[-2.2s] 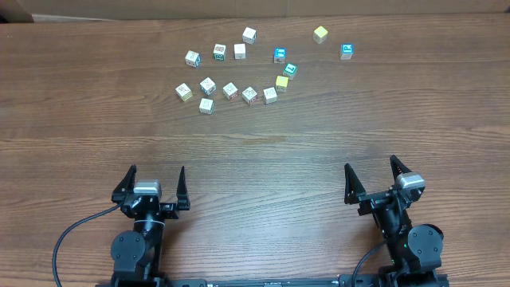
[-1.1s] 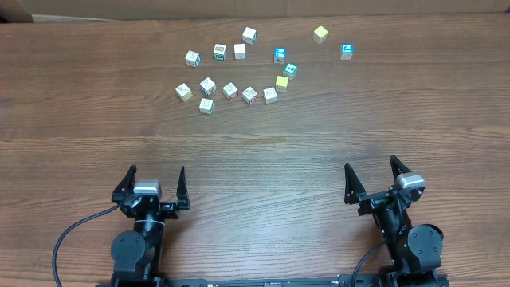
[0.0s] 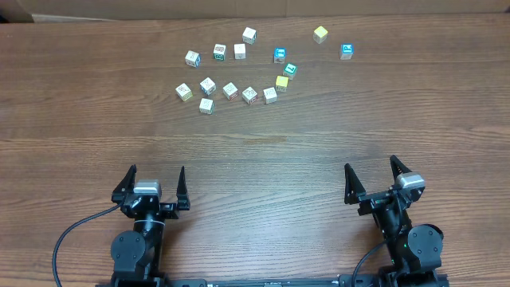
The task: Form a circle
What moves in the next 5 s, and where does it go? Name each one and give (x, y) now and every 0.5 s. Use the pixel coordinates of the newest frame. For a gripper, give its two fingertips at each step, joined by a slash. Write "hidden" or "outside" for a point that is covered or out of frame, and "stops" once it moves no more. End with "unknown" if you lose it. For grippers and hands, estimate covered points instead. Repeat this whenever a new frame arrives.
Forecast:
robot's left gripper: (136, 167)/(180, 169) (136, 167)/(180, 169) (136, 167)/(180, 169) (141, 161)/(186, 167) (100, 140)/(166, 159) (115, 42)/(175, 60) (166, 75)/(201, 76) (176, 83)/(197, 83) (167, 90)/(205, 86) (190, 96)/(226, 94) (193, 103)/(217, 103)

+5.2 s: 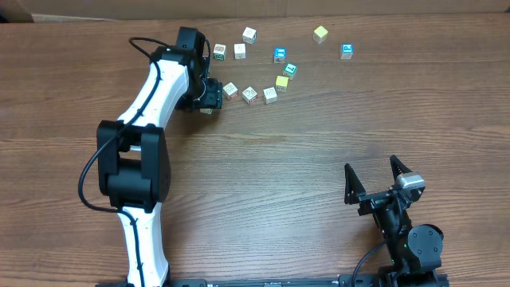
white letter block with green side: (206, 106) (206, 106) (206, 106) (206, 106) (206, 106) (205, 107) (205, 108) (205, 108) (204, 100) (237, 140) (240, 153)
robot's left gripper: (195, 105)/(219, 104) (199, 108)/(218, 108) (198, 106)/(214, 106) (198, 101)/(212, 101) (198, 101)/(212, 102) (199, 103)/(211, 104) (200, 104)/(209, 105) (201, 106)/(206, 107) (201, 97)/(207, 97) (236, 136)/(242, 137) (238, 149)/(244, 151)

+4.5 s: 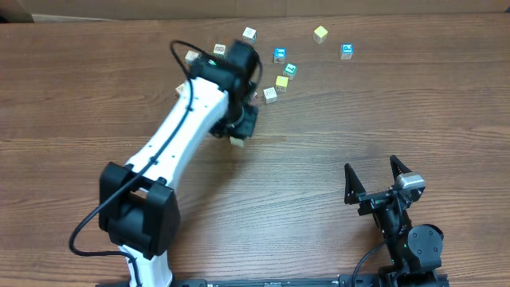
white letter block with green side: (237, 140) (240, 153) hidden hidden hidden hidden hidden hidden hidden (241, 149) (241, 149)
robot's left gripper: (236, 136)/(242, 137) (238, 149)/(244, 151) (238, 150)/(245, 152) (235, 150)/(248, 153) (237, 150)/(246, 153) (238, 149)/(246, 152) (237, 147)/(245, 150) (232, 145)/(250, 151) (236, 104)/(262, 111) (243, 49)/(271, 54) (244, 84)/(262, 90)

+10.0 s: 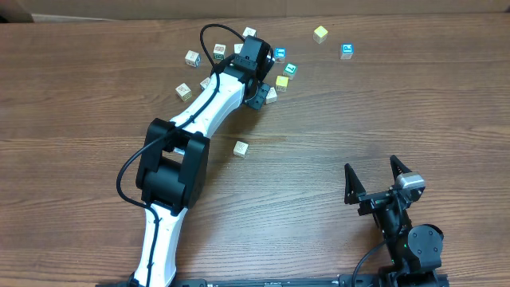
robot's left gripper: (246, 90)/(257, 96) (248, 89)/(257, 94) (246, 90)/(258, 96) (246, 91)/(257, 97) (246, 92)/(257, 97) (245, 81)/(254, 85) (240, 70)/(259, 79) (245, 86)/(260, 92) (245, 94)/(258, 101) (247, 93)/(258, 99) (248, 92)/(257, 96)

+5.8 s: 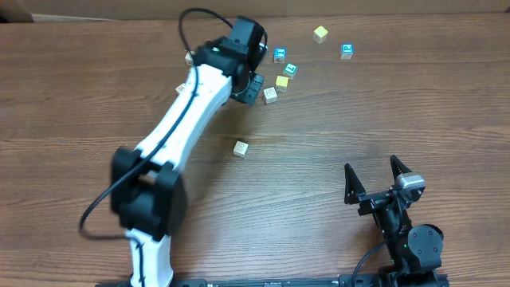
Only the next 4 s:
robot's left gripper: (239, 88)/(246, 91) (211, 124)/(219, 126) (192, 147)/(200, 149) (185, 151)/(192, 151) (198, 155)/(205, 155) (203, 156)/(209, 156) (206, 152)/(212, 153) (211, 156)/(217, 157) (207, 160)/(219, 164)

